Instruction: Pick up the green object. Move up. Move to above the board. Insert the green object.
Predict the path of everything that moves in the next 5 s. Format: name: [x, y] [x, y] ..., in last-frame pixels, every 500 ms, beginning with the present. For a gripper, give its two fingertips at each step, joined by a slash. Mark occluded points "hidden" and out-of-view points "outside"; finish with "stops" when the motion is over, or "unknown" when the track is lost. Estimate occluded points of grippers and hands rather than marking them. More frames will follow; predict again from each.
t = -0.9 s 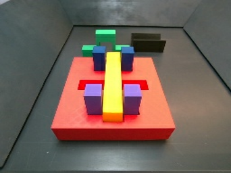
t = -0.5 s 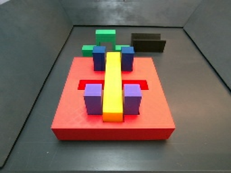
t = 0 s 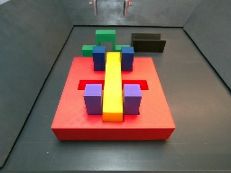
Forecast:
green arch block: [106, 44] [106, 44] [106, 44] [105, 44] [104, 43] [104, 43] [102, 43] [101, 41] [100, 31] hidden hidden
gripper: [124, 15]/[97, 15] [120, 25]/[93, 24] [119, 31]/[93, 30] [119, 37]/[93, 37] [112, 40]/[100, 39] [110, 40]/[98, 39] [108, 40]/[96, 39] [107, 39]/[95, 39] [107, 17]/[95, 16] outside outside

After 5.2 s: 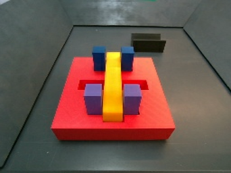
green arch block: hidden [119, 5] [125, 27] [123, 48] [121, 50] [118, 52] [114, 55] [113, 59] [113, 63] [114, 69] [114, 76]
gripper: outside outside [136, 15]/[114, 15] [132, 39]/[113, 39] [131, 41]/[111, 42] [128, 44]/[108, 44] [123, 47]/[104, 47] [122, 51]/[103, 50] [123, 56]/[105, 56] [123, 62]/[106, 61] [124, 70]/[107, 69]

